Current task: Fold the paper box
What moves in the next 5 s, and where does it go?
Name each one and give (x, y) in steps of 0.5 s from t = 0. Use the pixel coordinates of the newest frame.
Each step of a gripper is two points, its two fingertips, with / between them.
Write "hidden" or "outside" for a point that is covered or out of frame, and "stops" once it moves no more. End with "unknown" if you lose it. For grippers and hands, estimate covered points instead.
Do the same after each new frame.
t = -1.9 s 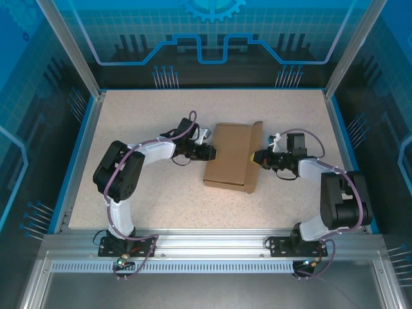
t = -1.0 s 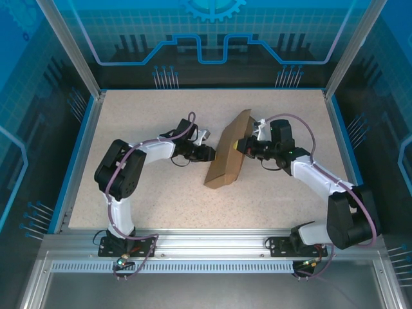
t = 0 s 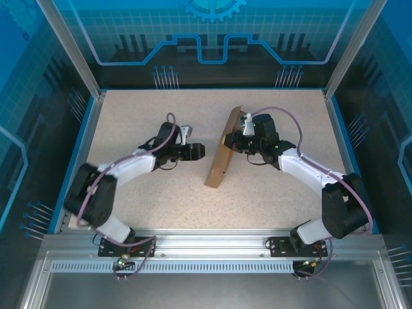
brown cardboard box: (225, 150) (225, 149) (225, 149) (226, 148) (226, 147) (219, 142) (215, 142) (216, 153) stops
robot's left gripper: (191, 152)/(204, 152) (202, 157)/(219, 166) (210, 158)/(228, 170) (214, 160)/(224, 168) (211, 158)/(220, 165) (198, 151)/(205, 158) (190, 148)/(194, 156) (187, 155)/(189, 164) stops
robot's right gripper: (223, 141)/(224, 141) (222, 140)/(223, 141) (222, 140)/(222, 141) (222, 139)/(223, 139) (226, 135)/(232, 137) (247, 115)/(256, 114) (251, 118)/(261, 112) (256, 126)/(265, 117) (253, 130)/(259, 121) (248, 130)/(253, 123) (250, 132)/(252, 129)

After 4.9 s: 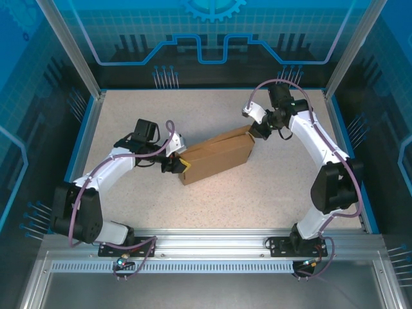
robot's left gripper: (188, 157)/(190, 165) (189, 156)/(190, 165) (189, 156)/(190, 165) (189, 156)/(190, 164) (189, 156)/(191, 164) (189, 155)/(191, 163) (188, 147)/(193, 159) (176, 145)/(187, 155) (170, 159)/(178, 162) (174, 155)/(176, 156) (170, 157)/(174, 159)
robot's right gripper: (250, 132)/(252, 129) (250, 131)/(251, 129) (249, 131)/(250, 130) (249, 132)/(249, 132) (250, 133)/(250, 133) (251, 135)/(251, 135) stops

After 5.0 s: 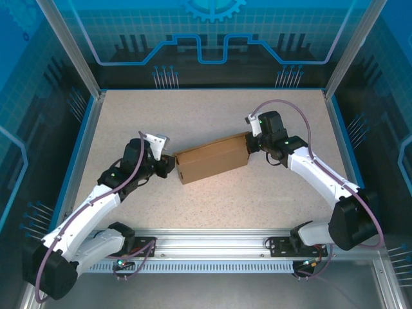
robot's left gripper: (170, 157)/(174, 159) (173, 157)/(174, 157) (177, 154)/(177, 154) (177, 156)/(177, 156) (172, 161)/(180, 160) (169, 156)/(182, 155) (171, 149)/(182, 147) (175, 153)/(182, 150) (170, 155)/(181, 153) (171, 157)/(181, 156) (172, 158)/(181, 156)
robot's right gripper: (249, 137)/(249, 137) (249, 137)/(249, 137) (251, 139)/(251, 139) (251, 139)/(251, 139) (251, 140)/(251, 140) (251, 140)/(251, 140) (251, 140)/(251, 140) (250, 140)/(251, 140) (250, 140)/(250, 140) (249, 142)/(251, 142) (247, 147)/(256, 143)

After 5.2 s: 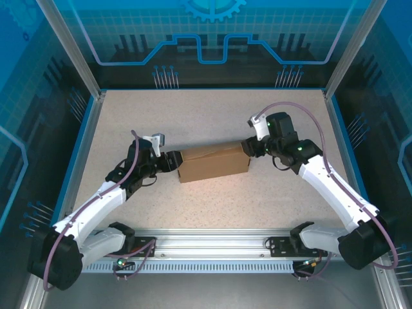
brown cardboard box: (214, 161) (214, 161) (215, 162) (215, 160) (215, 147) (216, 135) (217, 120) (216, 135) (218, 145) stops
robot's left gripper: (172, 158)/(181, 156) (172, 158)/(181, 156) (172, 158)/(182, 156) (173, 158)/(182, 156) (176, 158)/(183, 156) (178, 144)/(184, 142) (180, 125)/(186, 124) (183, 144)/(190, 143) (183, 159)/(193, 158) (164, 143)/(181, 143) (129, 146)/(153, 144)
robot's right gripper: (245, 143)/(256, 137) (244, 140)/(253, 138) (245, 145)/(254, 143) (246, 146)/(255, 145) (247, 148)/(252, 148) (246, 133)/(251, 133) (243, 109)/(248, 108) (245, 142)/(251, 142) (247, 154)/(256, 155) (261, 139)/(277, 137) (275, 140)/(300, 138)

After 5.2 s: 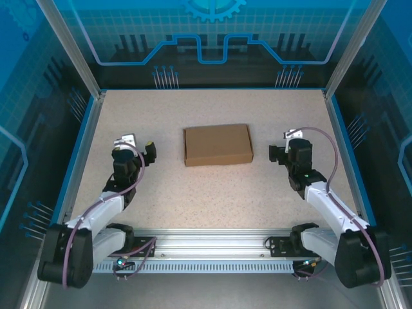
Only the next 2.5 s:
robot's left gripper: (125, 146)/(148, 143) (133, 147)/(154, 146) stops
robot's right gripper: (276, 146)/(300, 145) (268, 146)/(291, 143) stops

